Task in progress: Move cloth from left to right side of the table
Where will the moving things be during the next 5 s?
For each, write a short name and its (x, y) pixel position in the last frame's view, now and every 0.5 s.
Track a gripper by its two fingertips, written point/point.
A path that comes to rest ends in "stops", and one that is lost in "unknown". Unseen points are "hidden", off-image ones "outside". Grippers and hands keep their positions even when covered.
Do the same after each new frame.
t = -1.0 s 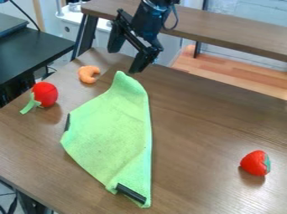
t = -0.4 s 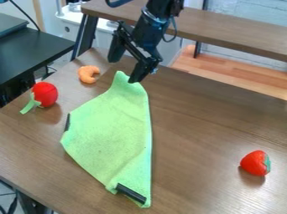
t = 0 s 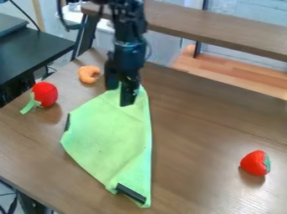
green cloth: (114, 138) (114, 138) (114, 138) (129, 137) (145, 136) (160, 135) (176, 134) (184, 133) (159, 131) (135, 128) (132, 124)
black robot gripper: (111, 89)/(126, 105) (109, 100)/(122, 118) (110, 117)/(122, 134) (124, 117)/(136, 134) (138, 118)/(150, 134) (152, 118)/(164, 134) (167, 116)/(180, 133) (175, 115)/(188, 132) (149, 115)/(161, 131) (123, 113)/(136, 128) (122, 110)/(135, 125)

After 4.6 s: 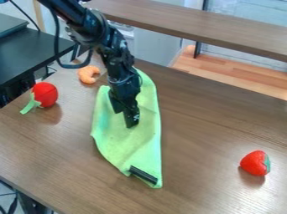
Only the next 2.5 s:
green cloth: (130, 126) (132, 124) (143, 123) (165, 127) (180, 135) (174, 147)
black robot gripper: (118, 112)/(131, 127) (123, 110)/(136, 124) (135, 109)/(148, 123) (156, 110)/(170, 124) (171, 117)/(186, 132) (163, 121)/(180, 135)

